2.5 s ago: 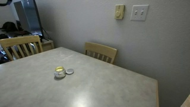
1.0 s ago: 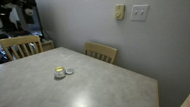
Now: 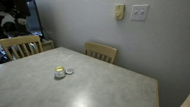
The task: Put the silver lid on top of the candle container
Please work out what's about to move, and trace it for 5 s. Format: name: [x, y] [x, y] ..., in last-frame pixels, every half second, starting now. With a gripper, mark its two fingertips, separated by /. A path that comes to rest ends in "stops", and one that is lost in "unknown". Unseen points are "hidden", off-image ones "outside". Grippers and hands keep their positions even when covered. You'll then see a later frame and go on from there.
gripper: [23, 32]/[1, 36] [23, 32]/[1, 36] [23, 32]/[1, 36] [24, 31]/[2, 35] [39, 30]/[18, 35] [39, 28]/[19, 33] [52, 26]/[39, 25] [54, 25]/[42, 24] [67, 27]/[59, 25] [72, 27]/[66, 23] [83, 38]/[80, 32]

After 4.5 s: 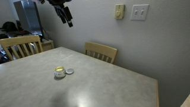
gripper: [72, 26]/[65, 23] [83, 37]/[80, 32] [82, 44]/[81, 37] [74, 49]/[73, 43] [75, 58]/[72, 53] [77, 66]/[74, 61] [76, 69]/[73, 64] [73, 72]/[71, 68] [71, 72]/[70, 68] [71, 72]/[70, 67] [70, 74]/[67, 70]

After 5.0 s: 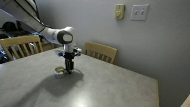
gripper: [70, 74]/[67, 70] [72, 76]/[66, 73] [76, 73]/[71, 69] [75, 73]/[72, 67] [72, 73]/[70, 68] [72, 73]/[69, 68] [71, 74]/[68, 69] [68, 75]/[65, 69] [69, 74]/[66, 69] [71, 75]/[68, 70] [72, 75]/[68, 70]

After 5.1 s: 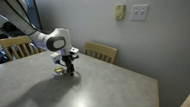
silver lid: [69, 72] [69, 71] [68, 71] [68, 71] [68, 71] [68, 69] [68, 65] [66, 62] [62, 63] [58, 66] [59, 67]
gripper: [72, 75]/[69, 70] [72, 74]/[69, 69] [71, 74]/[68, 69] [70, 73]/[68, 69] [70, 72]/[68, 69] [69, 70]/[67, 68] [71, 66]/[68, 64] [67, 63]/[66, 61] [64, 62]/[63, 61] [60, 67]/[59, 65] [60, 69]/[59, 67]

